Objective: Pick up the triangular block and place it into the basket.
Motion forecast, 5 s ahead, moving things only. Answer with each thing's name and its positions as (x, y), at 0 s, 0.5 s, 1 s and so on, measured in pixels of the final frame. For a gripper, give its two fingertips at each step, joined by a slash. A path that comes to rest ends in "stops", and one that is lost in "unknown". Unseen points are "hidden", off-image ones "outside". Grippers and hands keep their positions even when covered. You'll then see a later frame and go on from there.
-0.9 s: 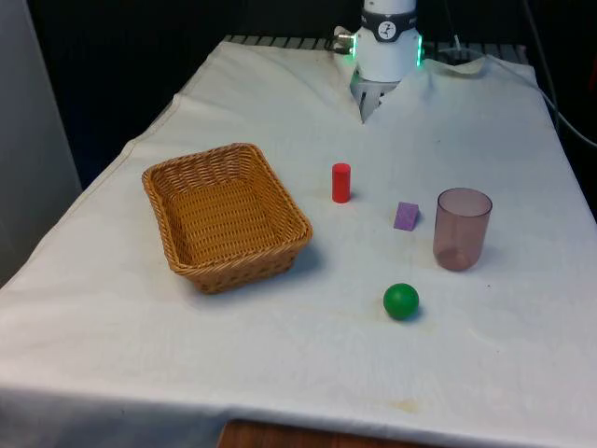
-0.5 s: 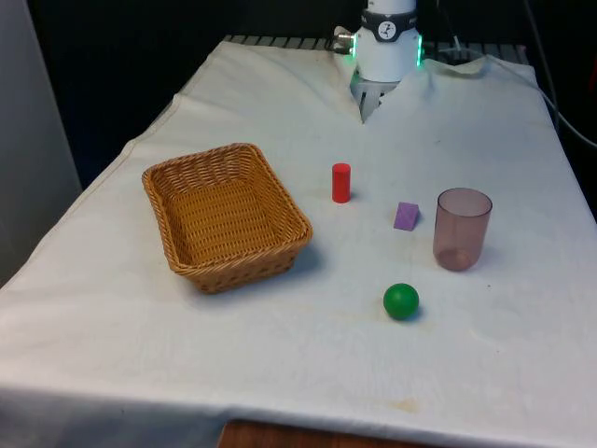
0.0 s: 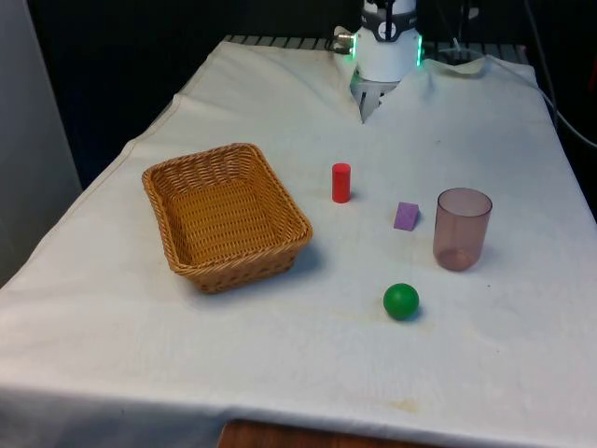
black two-finger gripper: (388, 39)/(460, 42) (395, 69)/(467, 72) (396, 97)/(468, 101) (402, 126)/(470, 130) (398, 149)/(465, 155) (391, 169)/(456, 176) (384, 180)/(447, 188) (376, 191)/(438, 199) (380, 206)/(429, 212) (387, 221)/(419, 226) (394, 217)/(418, 221)

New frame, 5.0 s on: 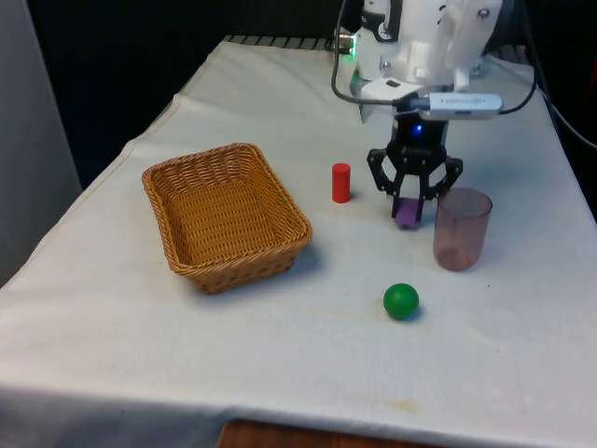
purple triangular block: (408, 213) (406, 188) (384, 172) (354, 160) (309, 156) (265, 157) (232, 176) (211, 206) (203, 206) (198, 212) (200, 224)
black two-finger gripper: (394, 217)/(418, 221) (391, 194)/(417, 198) (368, 178)/(395, 183) (338, 165)/(365, 171) (294, 161)/(321, 168) (251, 163)/(276, 170) (219, 182)/(243, 189) (198, 211)/(221, 217) (189, 210)/(232, 221) (184, 212)/(239, 226) (184, 211)/(242, 226)

